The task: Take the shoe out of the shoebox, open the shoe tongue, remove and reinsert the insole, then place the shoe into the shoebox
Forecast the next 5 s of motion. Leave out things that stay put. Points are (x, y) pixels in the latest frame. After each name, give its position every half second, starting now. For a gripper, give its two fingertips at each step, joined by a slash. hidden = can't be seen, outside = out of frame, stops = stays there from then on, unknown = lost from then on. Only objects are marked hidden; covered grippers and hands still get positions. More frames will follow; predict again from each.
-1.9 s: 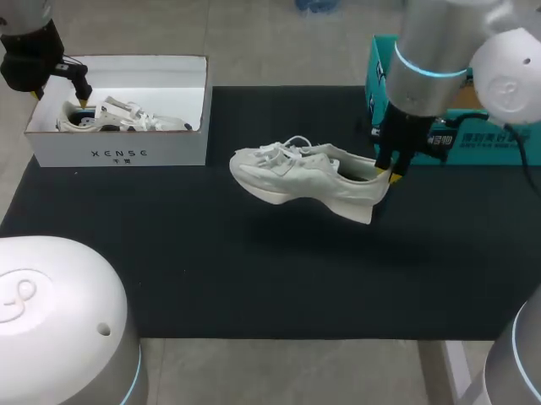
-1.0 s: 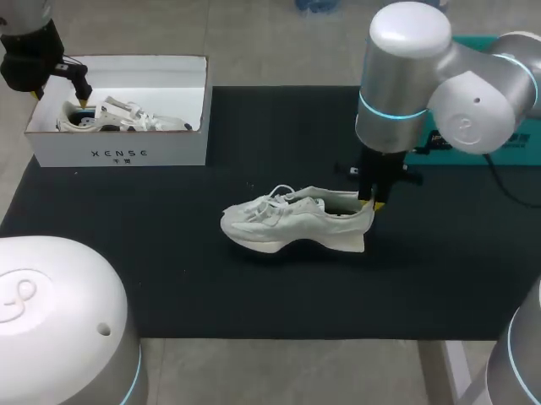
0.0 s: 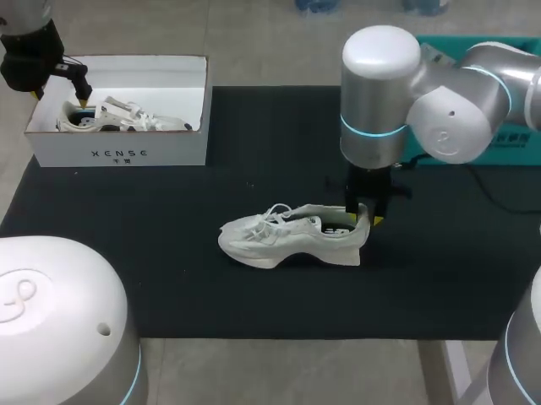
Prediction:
robot's right gripper: (357, 220)/(371, 222) (336, 201)/(381, 198) (345, 218)/(383, 201) (359, 229)/(376, 201) (393, 239)/(385, 200) (398, 244)/(385, 201) (397, 235)/(384, 194) (425, 240)/(412, 198) (431, 251)/(427, 209) (429, 252)/(431, 212) (421, 262)/(423, 224)

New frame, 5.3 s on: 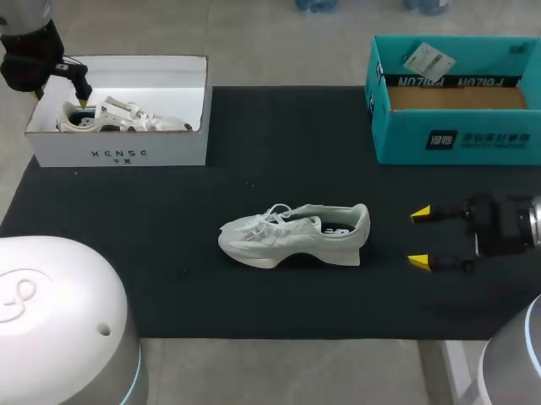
robot's left gripper: (83, 106)/(43, 99) (83, 106)/(43, 99) (83, 106)/(43, 99) (83, 106)/(43, 99) (83, 106)/(43, 99) (83, 106)/(43, 99) (83, 106)/(43, 99) (83, 106)/(43, 99) (89, 109)/(50, 102) (136, 137)/(95, 131) (162, 152)/(117, 151)
robot's right gripper: (411, 260)/(413, 223) (405, 261)/(406, 225) (392, 257)/(392, 221) (376, 257)/(375, 222) (362, 259)/(361, 224) (356, 261)/(355, 226) (350, 261)/(349, 228) stops

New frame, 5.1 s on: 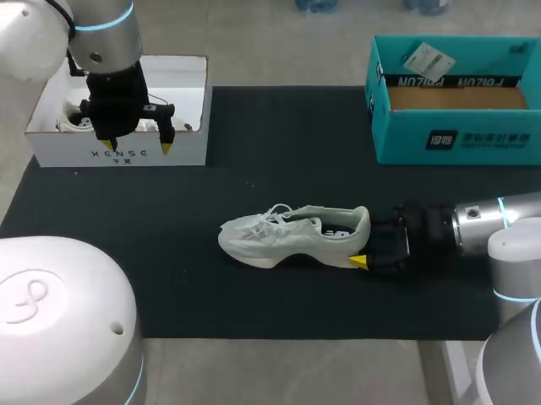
robot's left gripper: (163, 151)/(118, 150) (166, 149)/(121, 149) (192, 162)/(148, 178) (201, 168)/(171, 198) (196, 164)/(186, 199) (203, 181)/(217, 215) (201, 192)/(236, 214) (198, 203)/(244, 207) (244, 212)/(290, 217) (273, 213)/(318, 215) (281, 220)/(322, 224)

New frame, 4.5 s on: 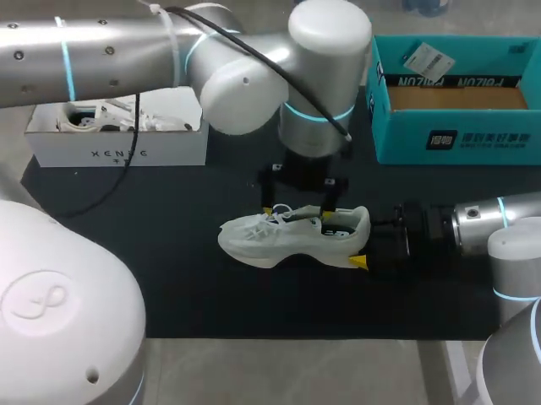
robot's left gripper: (273, 213)/(318, 215) (281, 220)/(322, 224) (283, 219)/(321, 226) (290, 224)/(318, 231) (286, 218)/(287, 218) (258, 212)/(259, 212) (262, 220)/(285, 221) (276, 222)/(294, 222) (264, 212)/(265, 212) (247, 219)/(248, 218) (251, 206)/(263, 205)

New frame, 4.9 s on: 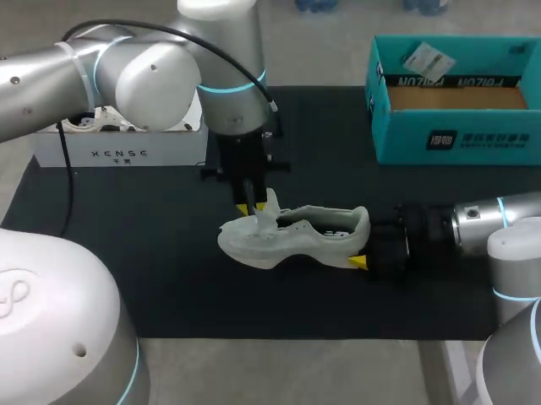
robot's left gripper: (250, 212)/(256, 211) (248, 197)/(288, 205) (252, 201)/(285, 228) (267, 193)/(281, 233) (299, 203)/(298, 226) (318, 215)/(318, 215) (322, 218)/(322, 218) (318, 237)/(318, 237) (317, 238)/(317, 241) (318, 232)/(317, 245) (319, 246)/(318, 255)

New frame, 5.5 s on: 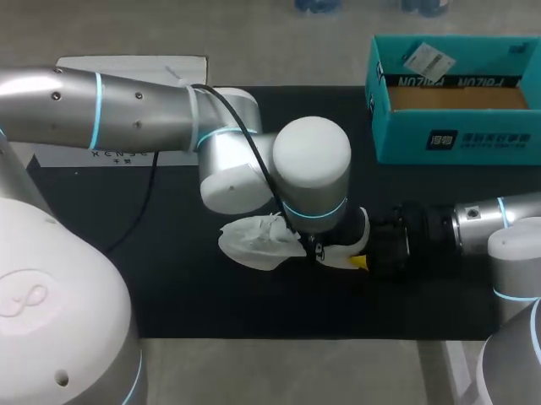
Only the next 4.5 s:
blue and black insole: (295, 241) (295, 240) (295, 239) (299, 236) (318, 232) (345, 219) (332, 186) (316, 135) (302, 114) (289, 93)
robot's left gripper: (316, 246)/(316, 246) (319, 237)/(319, 237) (313, 226)/(313, 226) (308, 231)/(308, 231) (332, 235)/(332, 235) (361, 221)/(361, 221) (341, 167)/(341, 167) (316, 109)/(316, 109) (306, 108)/(306, 108) (283, 66)/(283, 66)

